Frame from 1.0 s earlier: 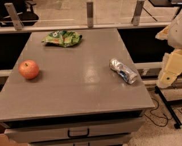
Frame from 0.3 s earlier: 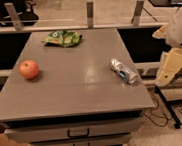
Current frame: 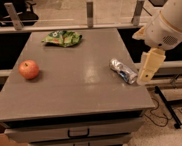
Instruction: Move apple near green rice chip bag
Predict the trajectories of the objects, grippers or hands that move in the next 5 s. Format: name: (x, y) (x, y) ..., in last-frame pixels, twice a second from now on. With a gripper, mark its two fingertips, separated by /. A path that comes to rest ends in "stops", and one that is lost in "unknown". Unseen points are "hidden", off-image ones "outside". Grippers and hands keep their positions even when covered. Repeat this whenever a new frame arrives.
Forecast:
red apple: (29, 69) (29, 69) (29, 69) (29, 69) (29, 69) (29, 69) (29, 69) (29, 69) (29, 69) (29, 69) (34, 62)
robot gripper: (141, 83)/(134, 37) (114, 84)/(105, 37) (100, 86)/(90, 38) (83, 83)/(77, 38) (66, 79)/(65, 39) (52, 81)/(54, 43) (39, 84)/(43, 48) (30, 84)/(35, 51) (24, 84)/(29, 56) (25, 80)/(30, 60) (31, 72)/(35, 52)

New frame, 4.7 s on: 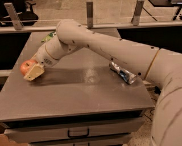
red apple: (30, 69) (37, 59) (39, 56) (47, 51) (60, 44) (73, 39) (79, 38) (80, 39) (80, 40) (81, 41) (81, 42)
robot gripper: (26, 78)/(31, 59) (33, 69)/(37, 49) (35, 66)/(39, 46) (44, 61)/(48, 41) (56, 54)/(61, 35) (69, 47)/(73, 31) (75, 45)/(79, 31) (76, 46)/(80, 32) (75, 47)/(80, 33) (74, 51)/(83, 31) (80, 49)/(92, 24)

